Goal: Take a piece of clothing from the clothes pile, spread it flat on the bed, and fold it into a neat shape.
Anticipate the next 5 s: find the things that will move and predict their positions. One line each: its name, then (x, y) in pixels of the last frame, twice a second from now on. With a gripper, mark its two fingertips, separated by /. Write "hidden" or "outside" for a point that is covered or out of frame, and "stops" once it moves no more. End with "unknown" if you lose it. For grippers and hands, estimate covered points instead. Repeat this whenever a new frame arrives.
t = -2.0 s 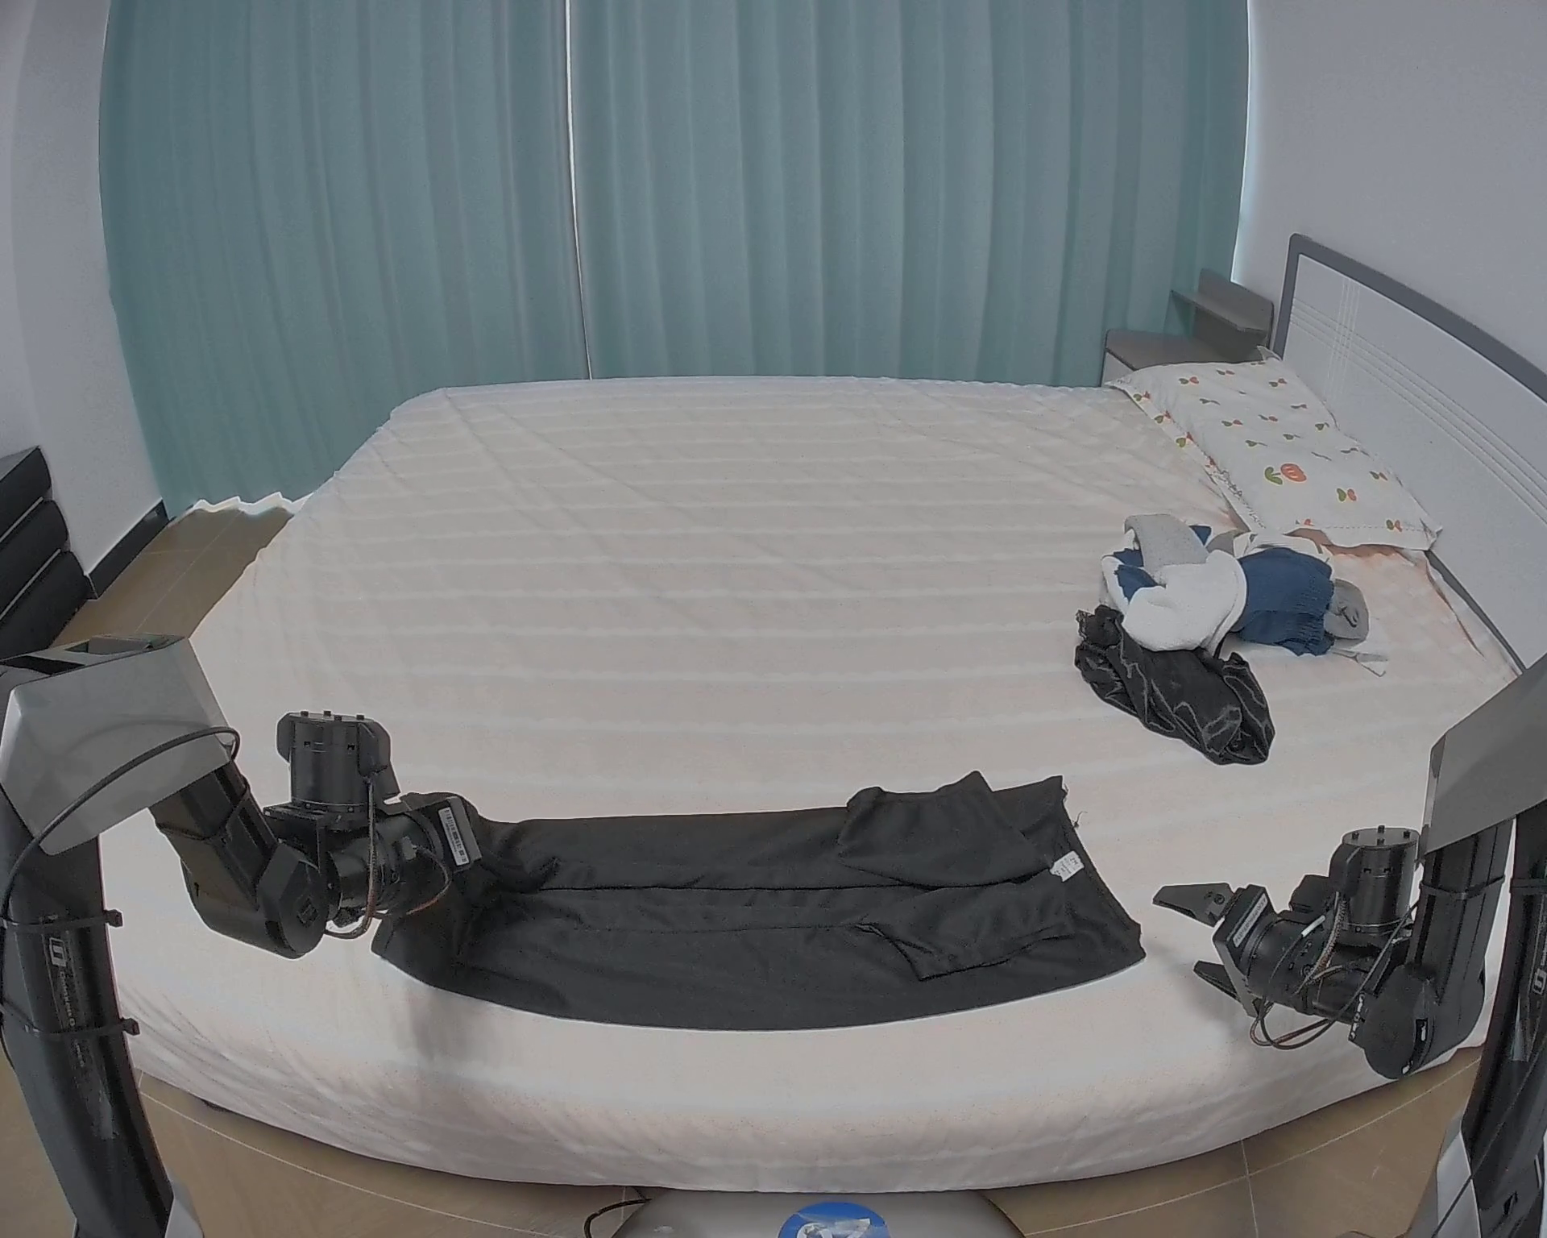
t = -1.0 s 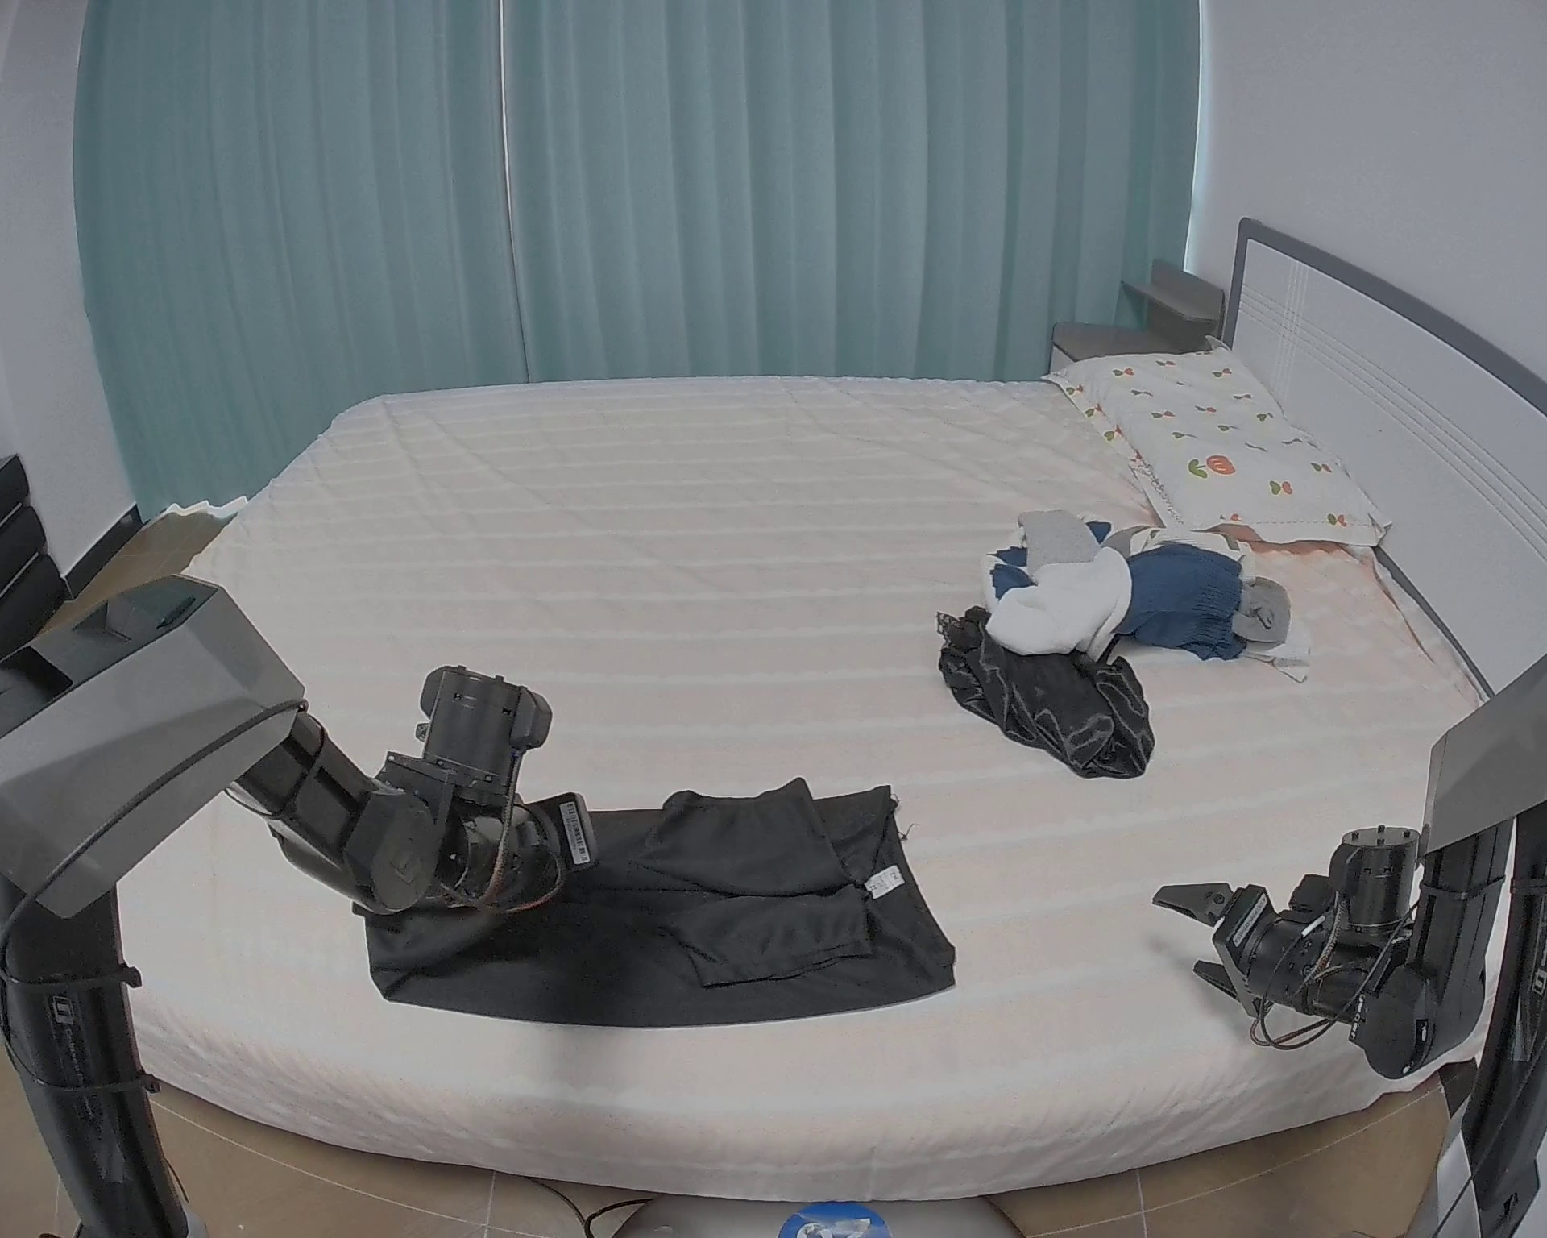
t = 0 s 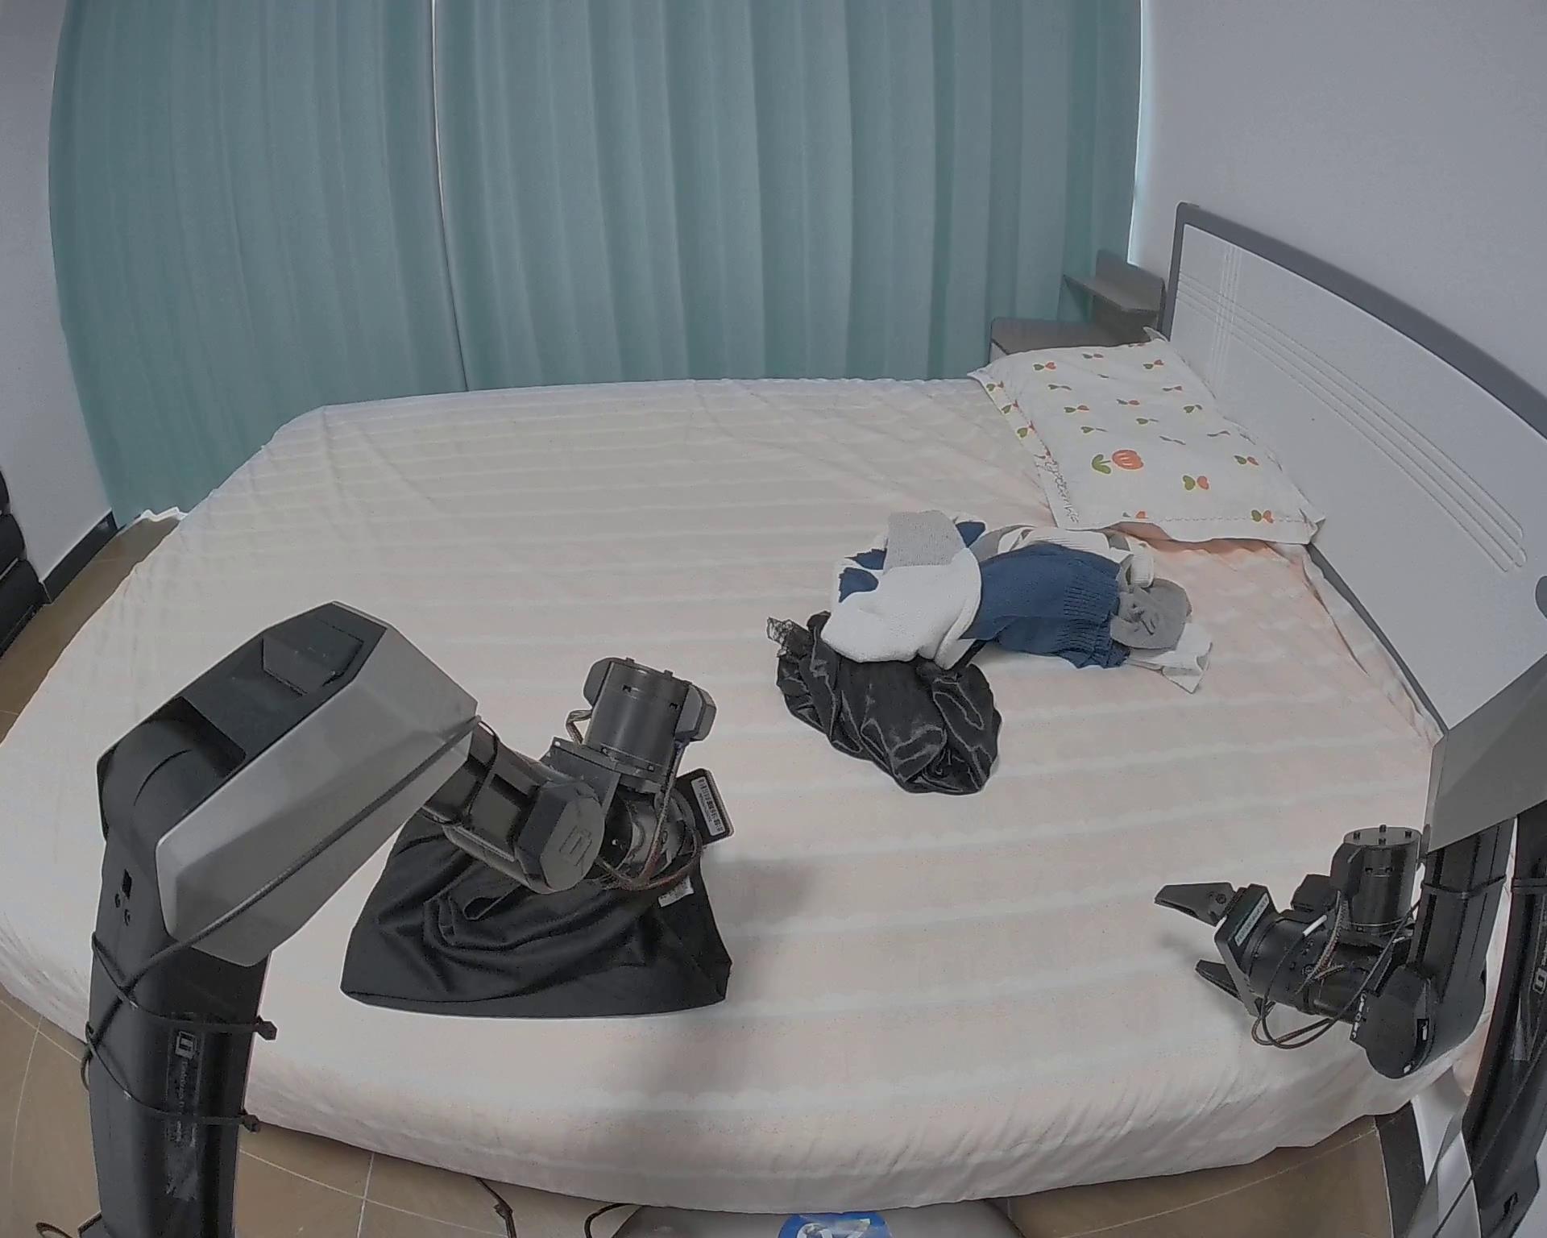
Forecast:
black T-shirt: (541, 904) (537, 914) (540, 906) (561, 883) (633, 887) (706, 891) (763, 896) (816, 901) (858, 904) stops
robot's left gripper: (660, 832)/(704, 815) (610, 855)/(709, 795) (527, 907)/(600, 826) (476, 917)/(535, 829) (424, 894)/(471, 802) (409, 894)/(451, 803) stops
robot's right gripper: (1164, 888)/(1201, 958) (1154, 889)/(1193, 957) (1134, 881)/(1176, 946) (1017, 865)/(1075, 916) (922, 853)/(997, 894) (791, 852)/(881, 883) (744, 875)/(843, 894) (762, 890)/(860, 910) (785, 883)/(843, 896) (865, 853)/(870, 854) (971, 819)/(975, 821)

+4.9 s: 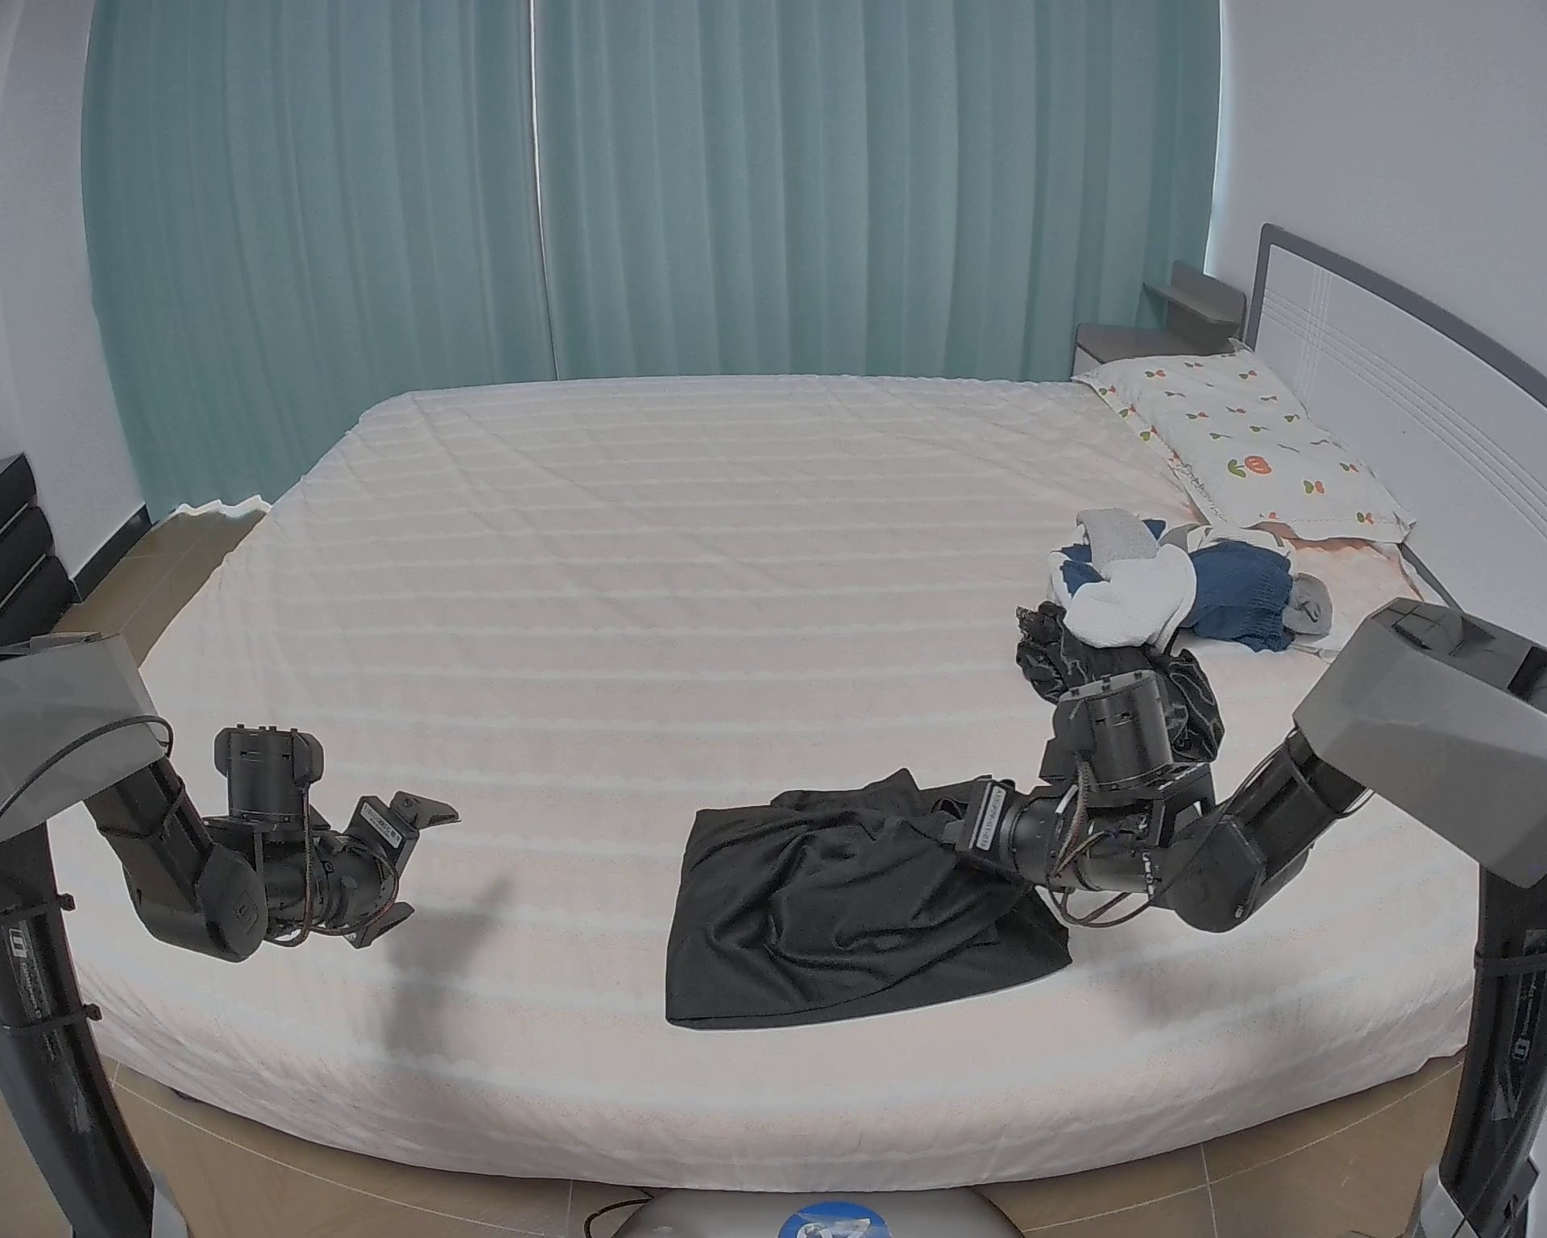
robot's right gripper: (951, 823)/(956, 825) (1032, 822)/(1037, 824) (1069, 866)/(1074, 868) (1045, 887)/(1109, 909) (955, 769)/(1039, 803) (919, 767)/(999, 797) (968, 795)/(972, 797) (967, 785)/(999, 797) (925, 792)/(996, 820) (981, 804)/(985, 805) (1035, 811)/(1039, 814)

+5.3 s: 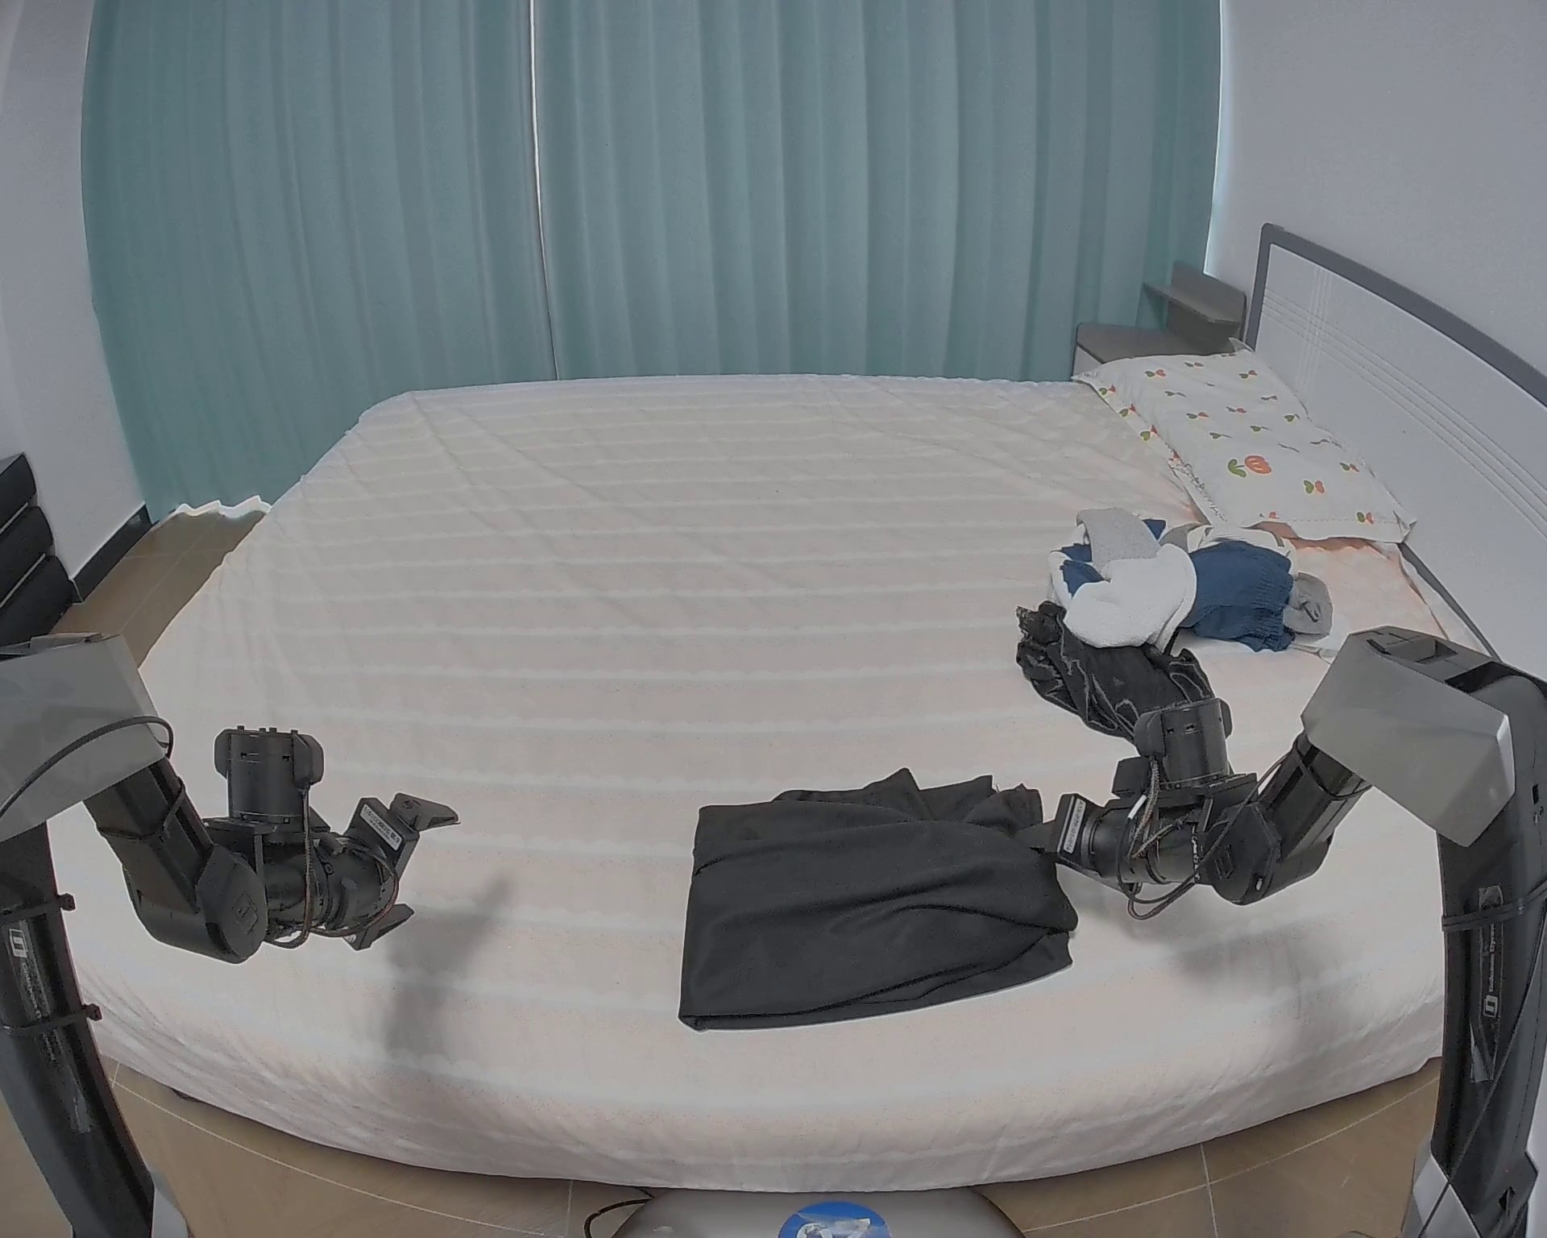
robot's right gripper: (1022, 830)/(1049, 844) (988, 743)/(1061, 782) (947, 743)/(1023, 777) (993, 781)/(997, 783) (1024, 780)/(1028, 782) (1043, 783)/(1047, 785) (1037, 763)/(1065, 781) (1032, 835)/(1100, 867) (1013, 900)/(1077, 909) (1056, 918)/(1059, 918) (1091, 906)/(1094, 906)

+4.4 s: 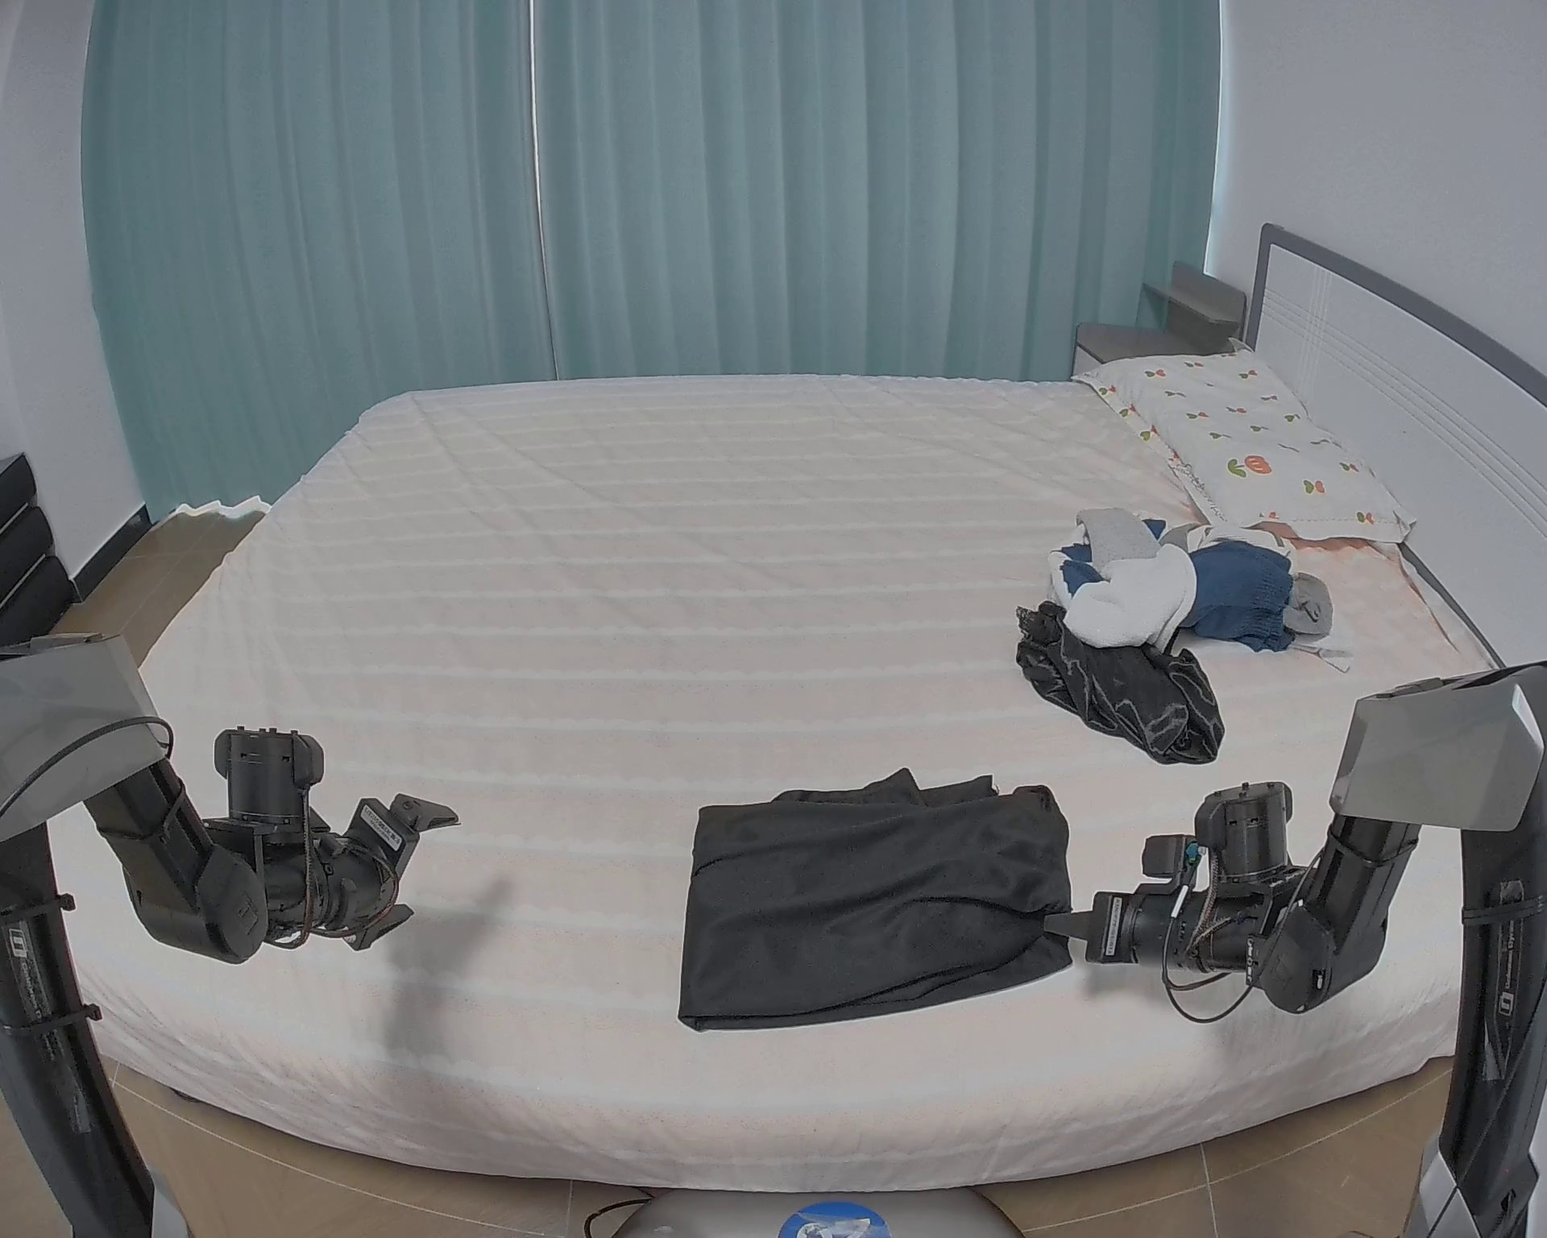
robot's right gripper: (1050, 913)/(1054, 913) (1081, 912)/(1085, 912) (1095, 926)/(1104, 927) (1064, 858)/(1127, 876) (1007, 785)/(1071, 822) (1034, 774)/(1038, 777) (1048, 759)/(1051, 762) (1040, 743)/(1061, 764) (1038, 784)/(1095, 827) (1037, 893)/(1094, 902) (1073, 913)/(1077, 913)

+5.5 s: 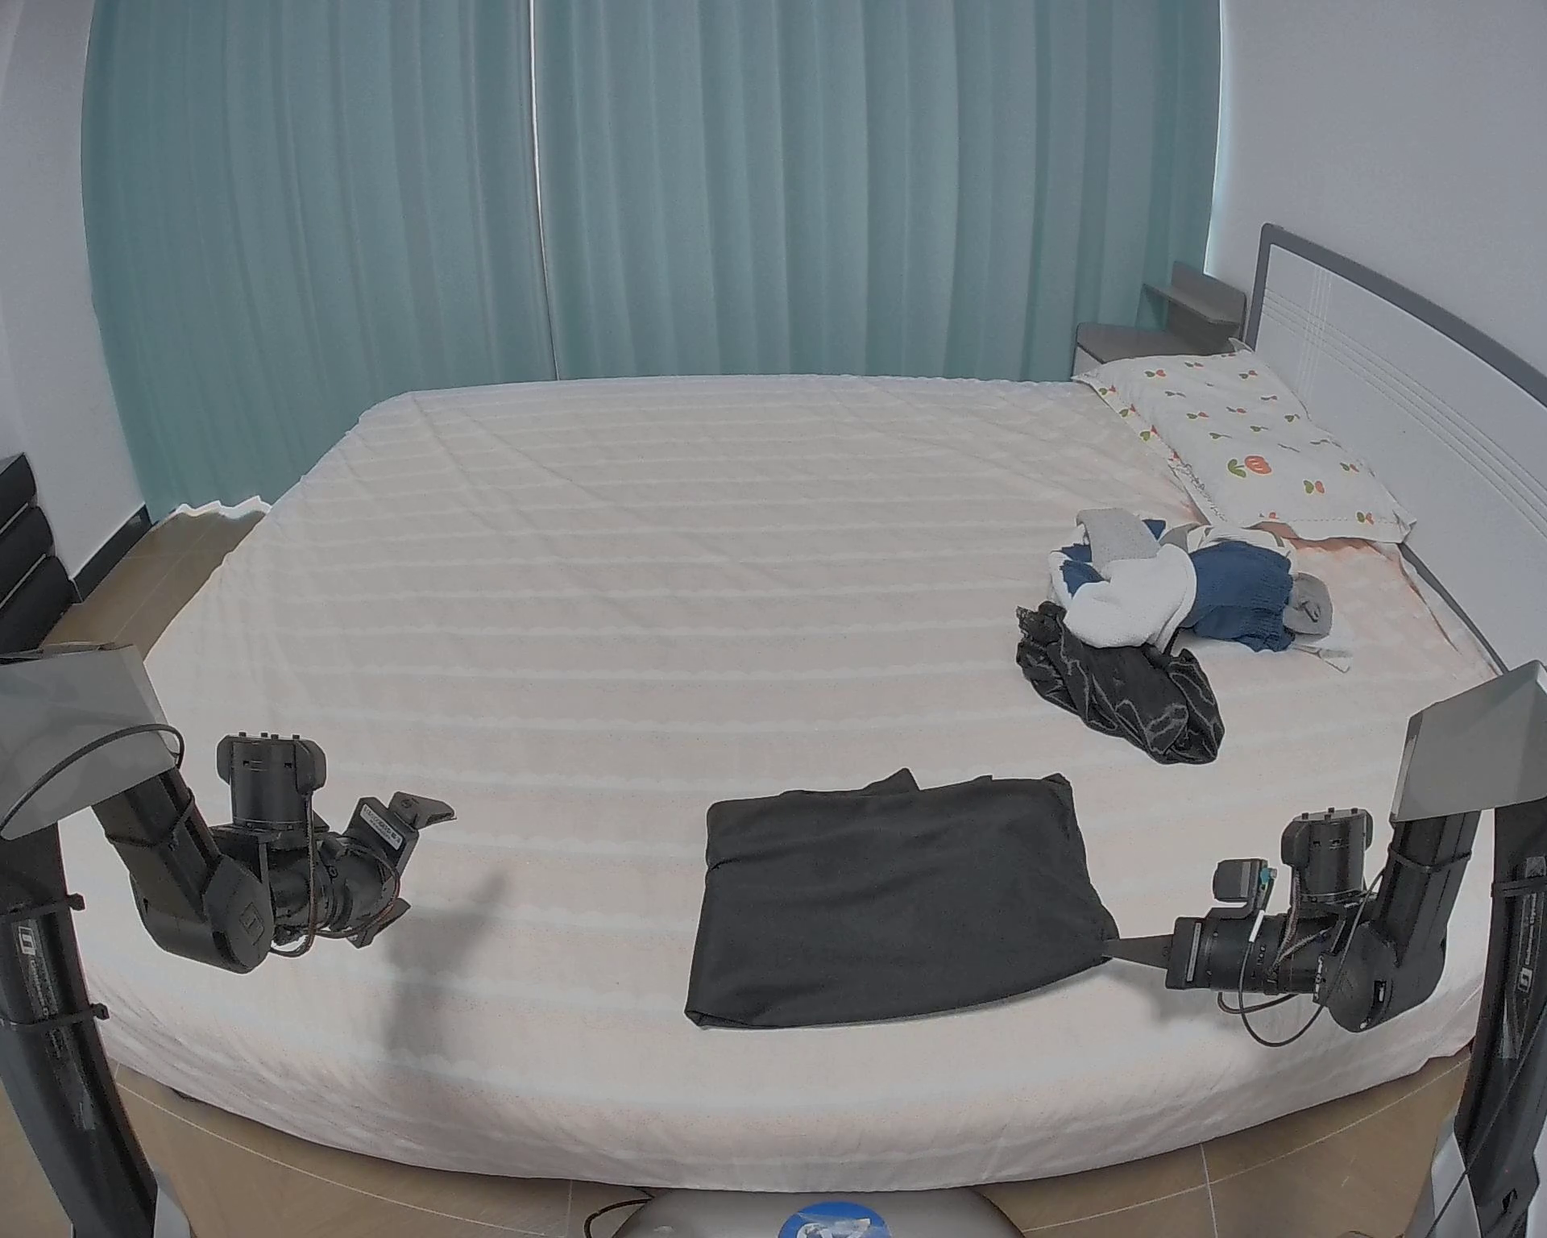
black T-shirt: (892, 902) (898, 904) (897, 904) (894, 904) (894, 904) (894, 904) (894, 904) (893, 885) (878, 870) (816, 870) (759, 886)
robot's left gripper: (407, 900)/(450, 812) (407, 900)/(450, 812) (407, 900)/(450, 812) (407, 900)/(450, 812) (407, 900)/(450, 812) (407, 899)/(450, 812) (407, 899)/(449, 812) (407, 899)/(450, 811) (416, 893)/(460, 805) (464, 883)/(518, 799) (473, 886)/(528, 803)
robot's right gripper: (1108, 937)/(1111, 937) (1116, 956)/(1119, 956) (1114, 965)/(1120, 965) (1075, 867)/(1132, 877) (946, 805)/(1010, 835) (964, 789)/(1019, 822) (1068, 823)/(1120, 868) (1155, 830)/(1190, 896) (1157, 841)/(1189, 906) stops

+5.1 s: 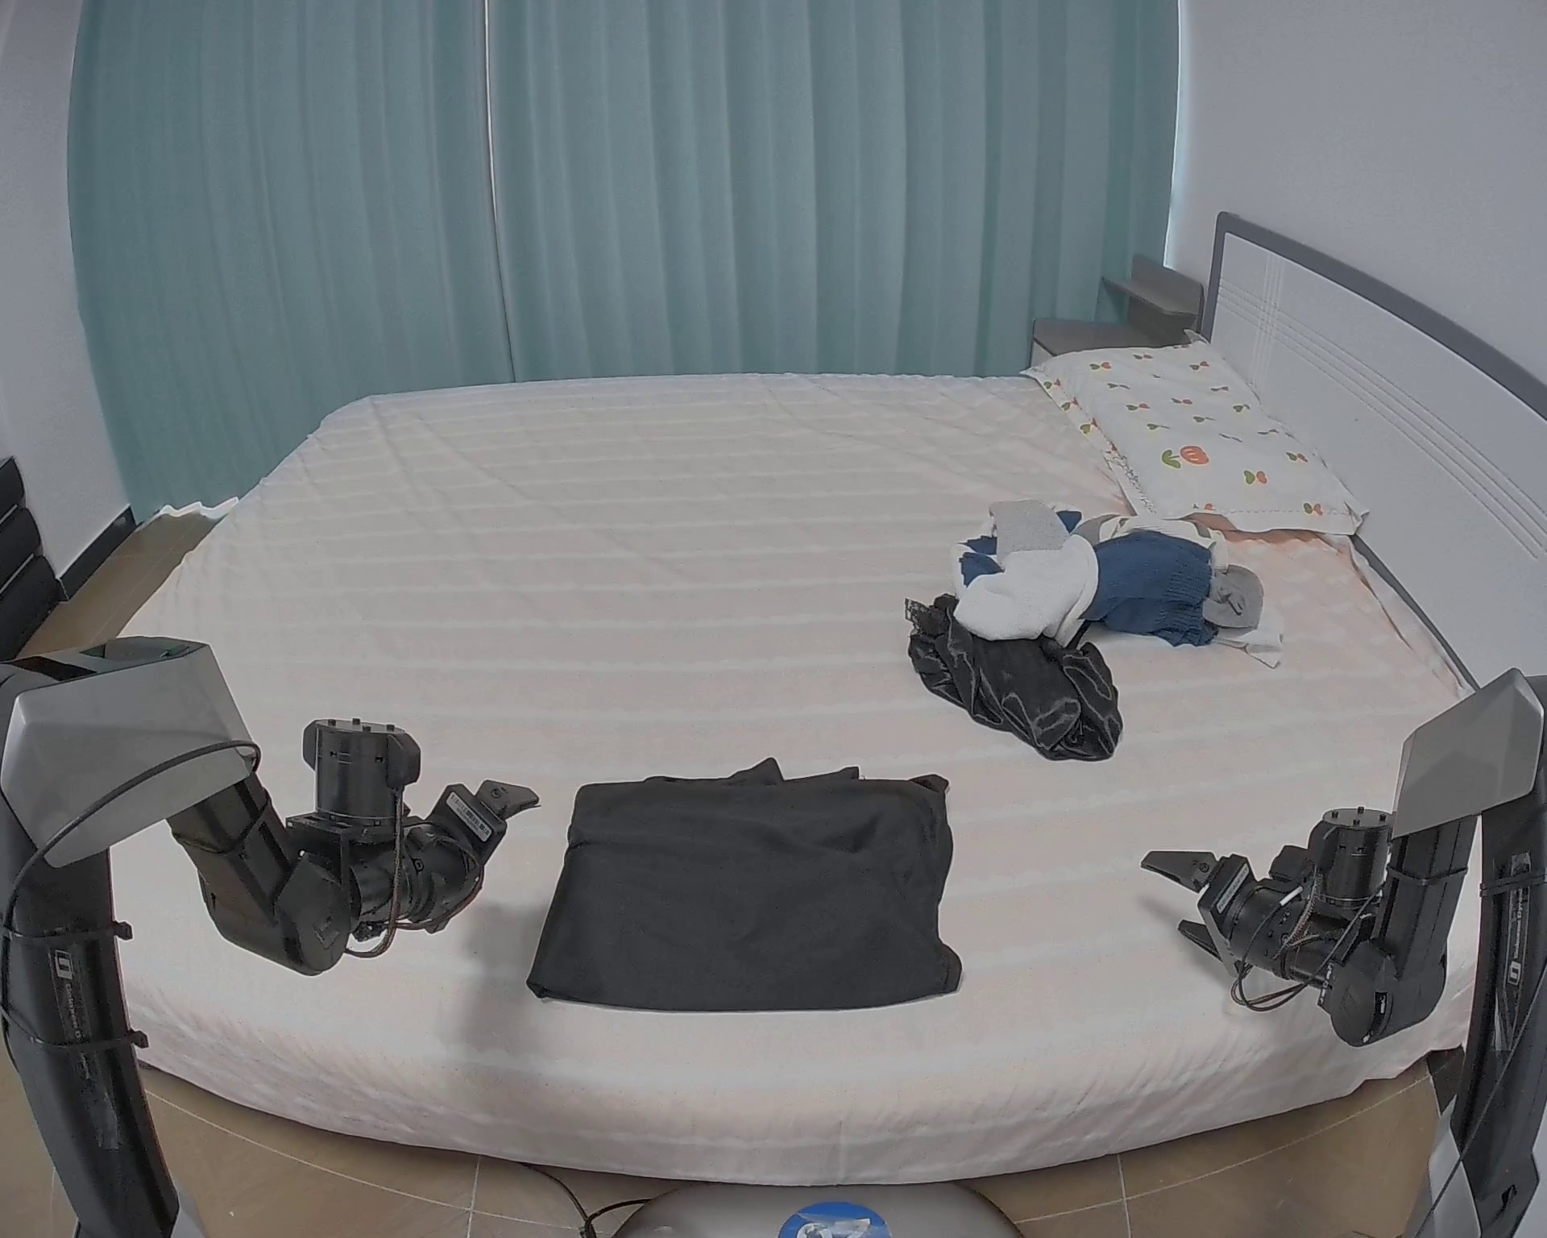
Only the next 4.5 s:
black T-shirt: (749, 890) (749, 931) (749, 931) (749, 931) (748, 924) (744, 904) (741, 885) (740, 895) (740, 909) (742, 921)
robot's left gripper: (481, 881)/(537, 799) (501, 896)/(577, 842) (552, 924)/(635, 890) (589, 912)/(595, 909) (583, 926)/(590, 923) (585, 909)/(591, 906) (571, 878)/(577, 874) (555, 877)/(561, 873) (550, 889)/(556, 884) (550, 903)/(556, 899)

